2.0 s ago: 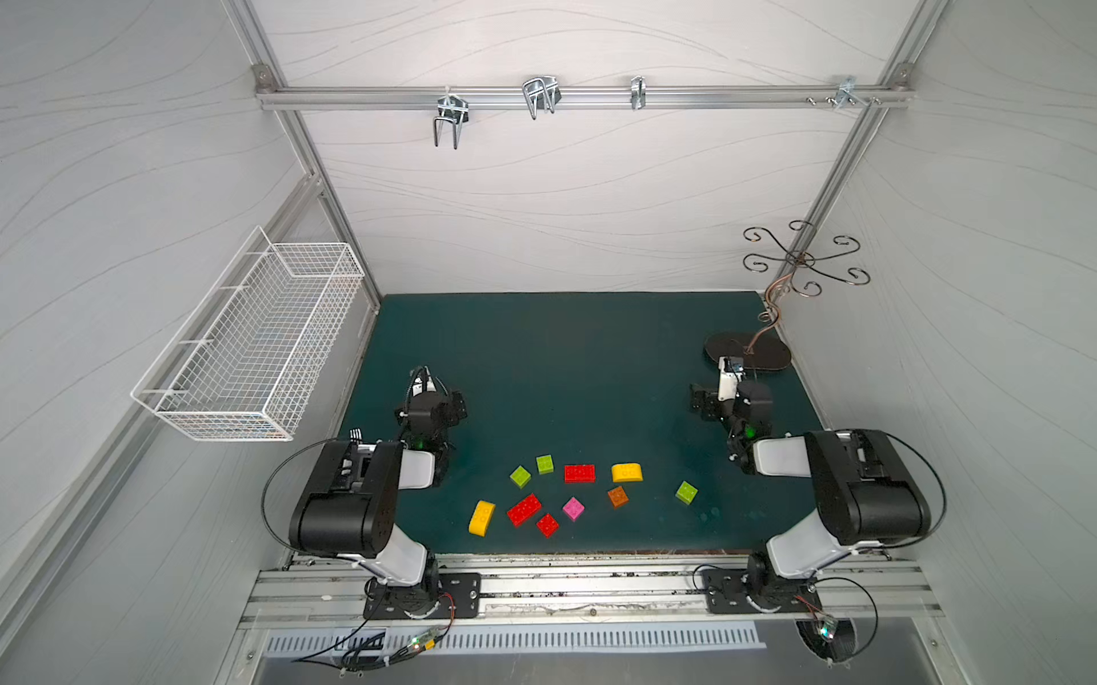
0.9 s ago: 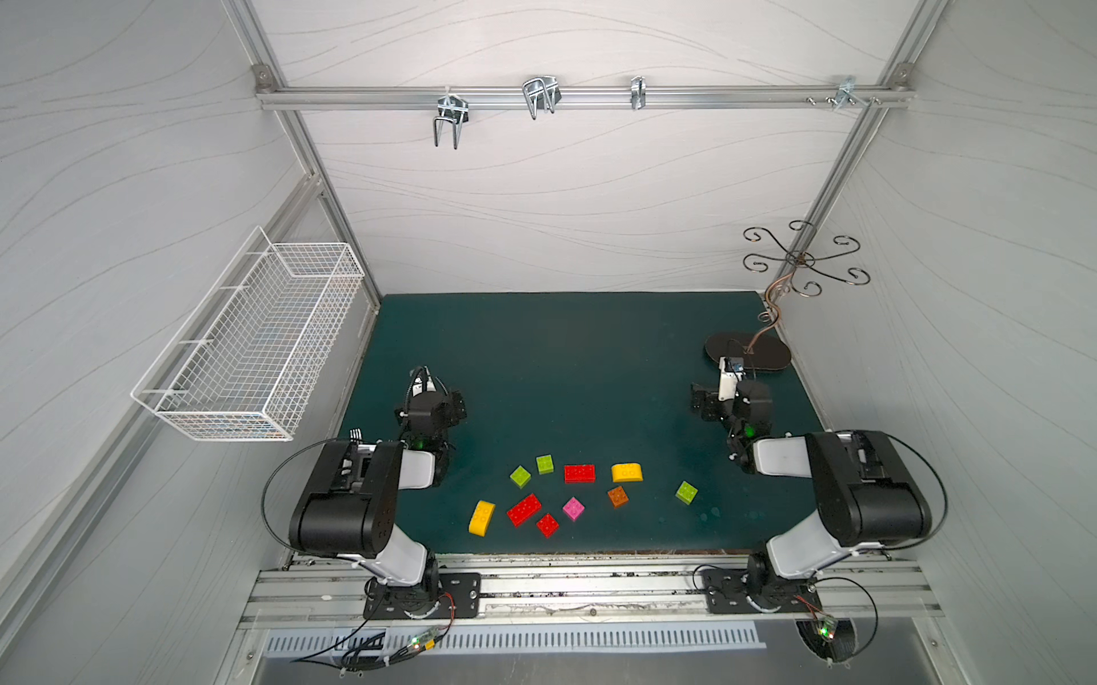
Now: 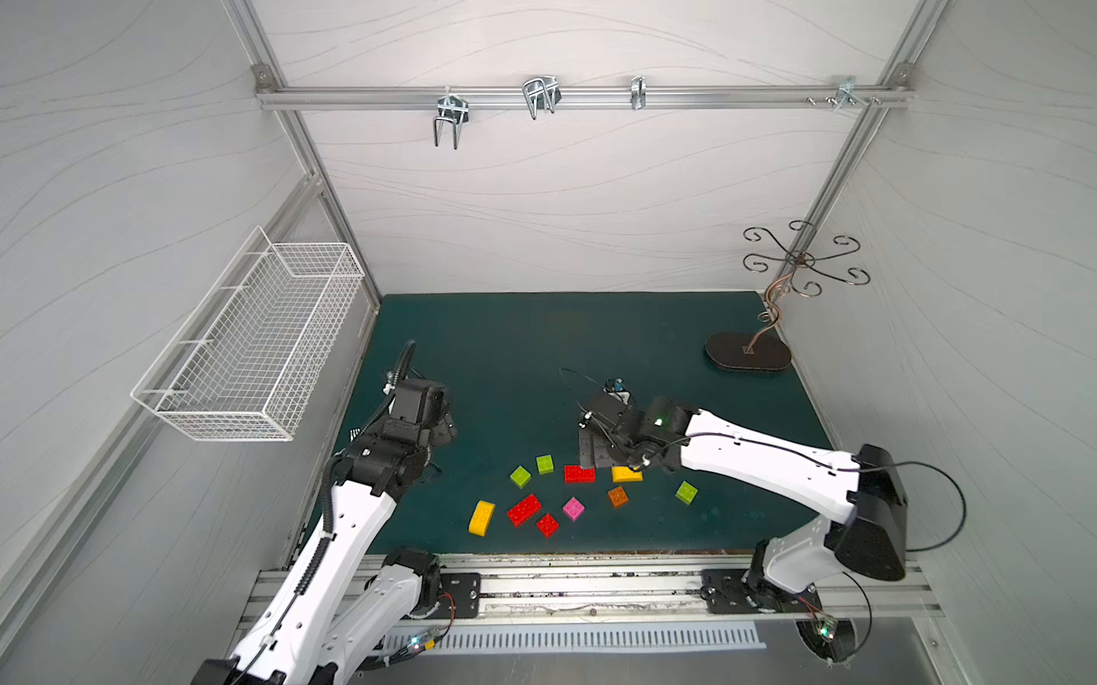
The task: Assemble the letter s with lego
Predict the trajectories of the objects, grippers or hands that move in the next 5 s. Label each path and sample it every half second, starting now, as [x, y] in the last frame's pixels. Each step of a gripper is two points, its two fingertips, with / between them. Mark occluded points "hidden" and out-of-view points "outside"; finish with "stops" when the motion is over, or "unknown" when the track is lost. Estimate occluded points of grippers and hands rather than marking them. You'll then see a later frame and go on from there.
long red lego brick: [579, 473] [579, 473] [579, 473] [578, 454] [582, 422] [583, 421] [583, 421] hidden [583, 421] stops
right gripper: [583, 462]/[614, 464] [566, 476]/[602, 476] [564, 474]/[596, 474] [561, 454]/[595, 453] [566, 419]/[599, 419] [568, 415]/[604, 416] [581, 411]/[619, 413] [564, 490]/[595, 493] [560, 500]/[588, 510] stops

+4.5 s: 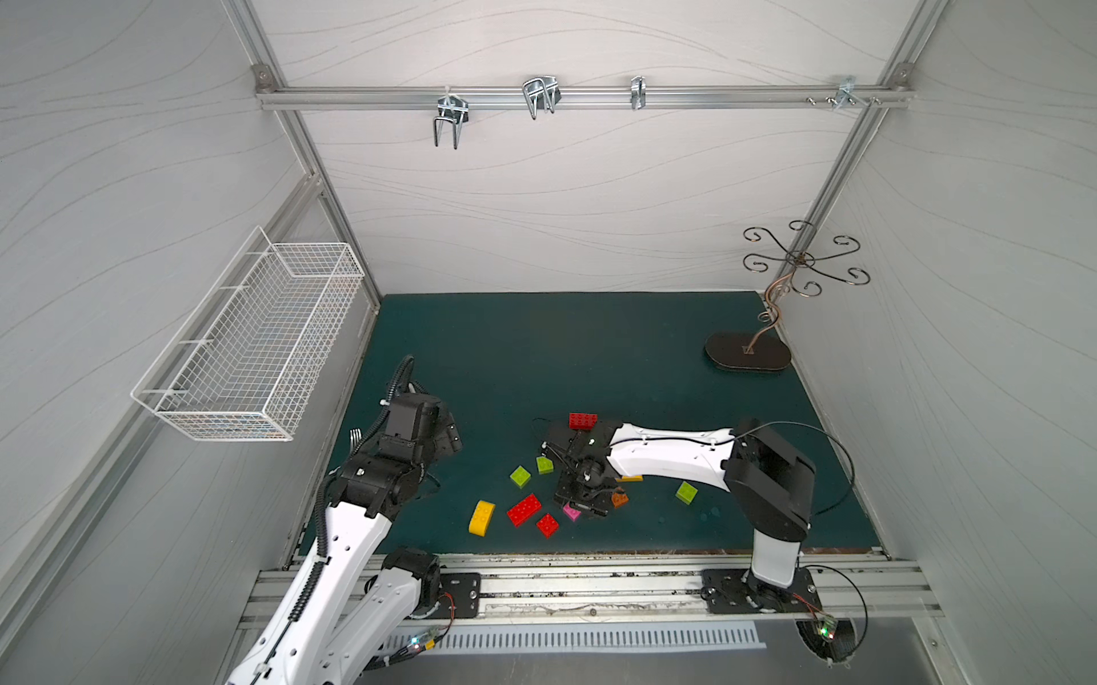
small pink lego brick: [573, 509] [575, 509] [576, 509] [580, 487] [586, 433] [592, 413] stops
right gripper: [564, 502]/[583, 512] [566, 502]/[585, 510] [568, 502]/[587, 508] [571, 480]/[590, 485] [577, 427]/[596, 430] [583, 408]/[601, 410] stops

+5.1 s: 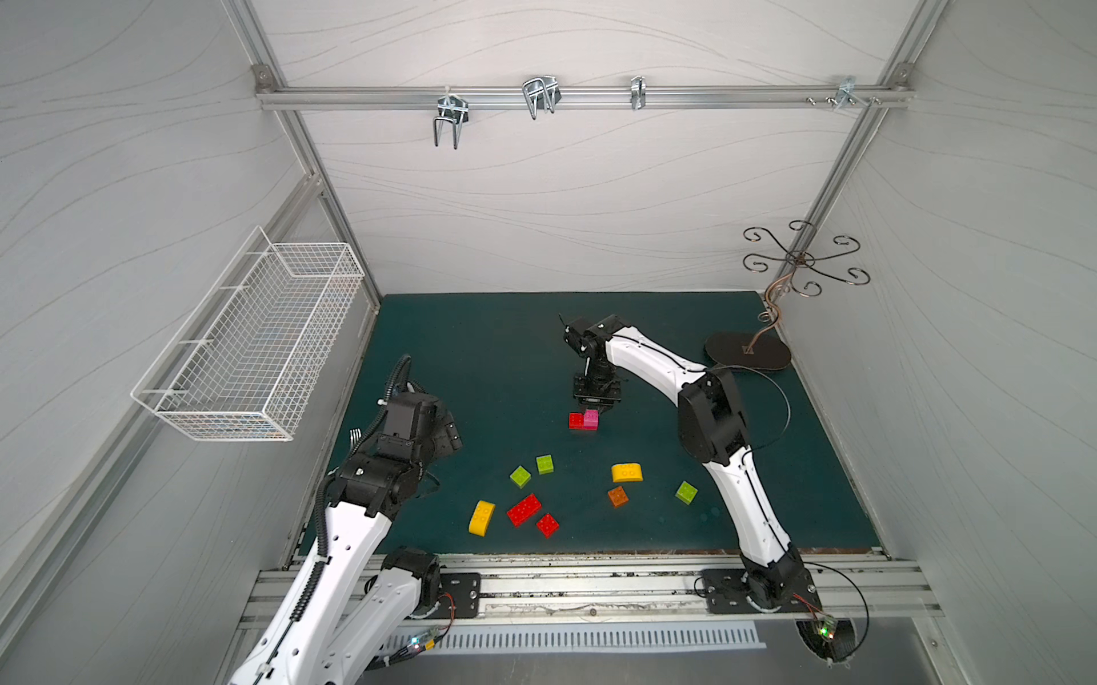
left gripper: [454, 430]/[459, 447] [454, 430]/[459, 447] [454, 430]/[459, 447] [454, 430]/[459, 447] [454, 430]/[459, 447] [454, 430]/[459, 447] [454, 430]/[459, 447] [458, 429]/[463, 447] [475, 427]/[479, 450] stops
right gripper: [583, 413]/[600, 413] [583, 413]/[600, 413] [583, 413]/[600, 413] [584, 414]/[603, 414] [593, 416]/[618, 417] [595, 418]/[622, 420] [607, 420]/[635, 423] [631, 432]/[660, 438] [656, 477]/[686, 485] [678, 481]/[704, 494] [677, 484]/[699, 497]

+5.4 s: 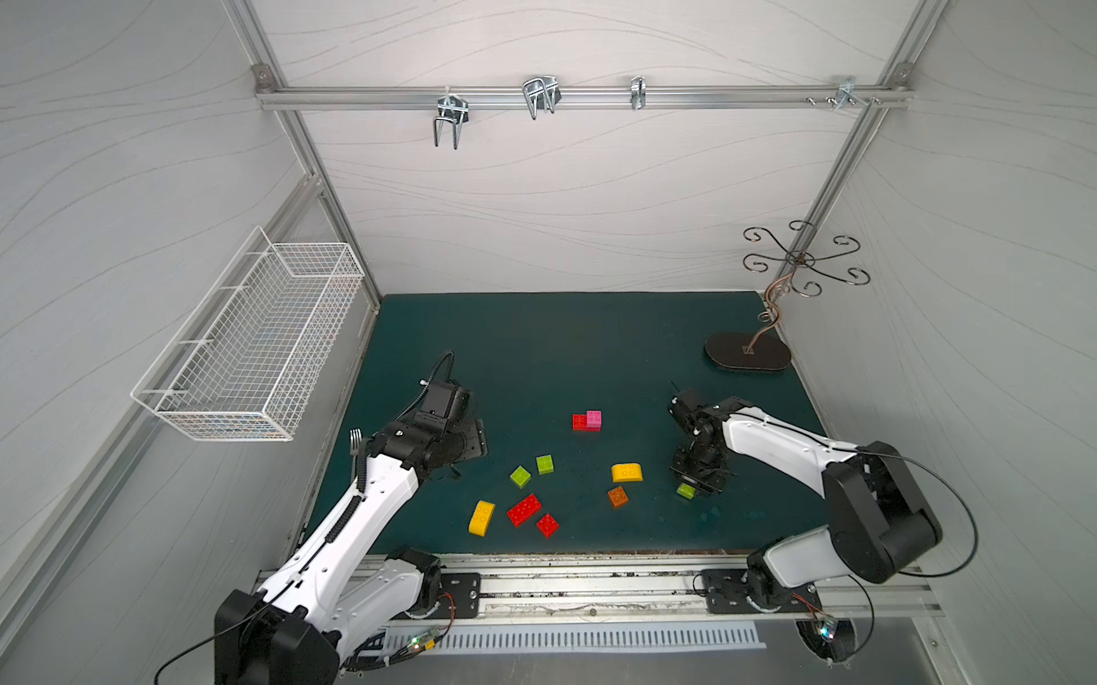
small lime green lego brick: [686, 490] [603, 452] [592, 451] stops
small orange lego brick: [617, 497] [617, 497] [617, 497] [617, 497] [617, 497] [617, 496] [614, 492] [597, 449] [587, 439] stops
right gripper: [679, 483]/[696, 491] [595, 449]/[614, 450] [583, 446]/[603, 447] [592, 451]/[618, 452] [599, 480]/[626, 477] [607, 496]/[627, 489] [605, 491]/[624, 485] [589, 445]/[606, 445] [579, 434]/[597, 436] stops

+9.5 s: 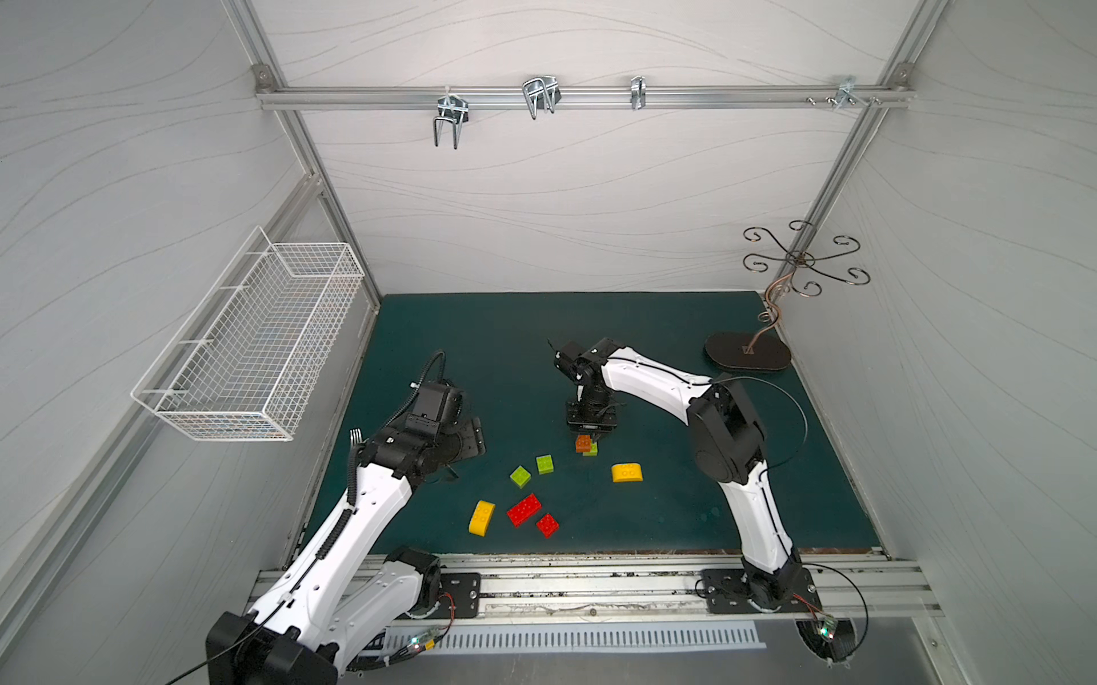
small lime green lego brick: [590, 449] [590, 449] [590, 449] [590, 449] [583, 447] [573, 445] [564, 444] hidden hidden hidden hidden
right gripper: [573, 437]/[595, 437] [586, 436]/[603, 440] [600, 435]/[612, 442] [597, 437]/[605, 450] [586, 438]/[592, 453] [577, 437]/[582, 452] [570, 438]/[576, 451] [576, 442]/[582, 455] [584, 448]/[591, 461] stops

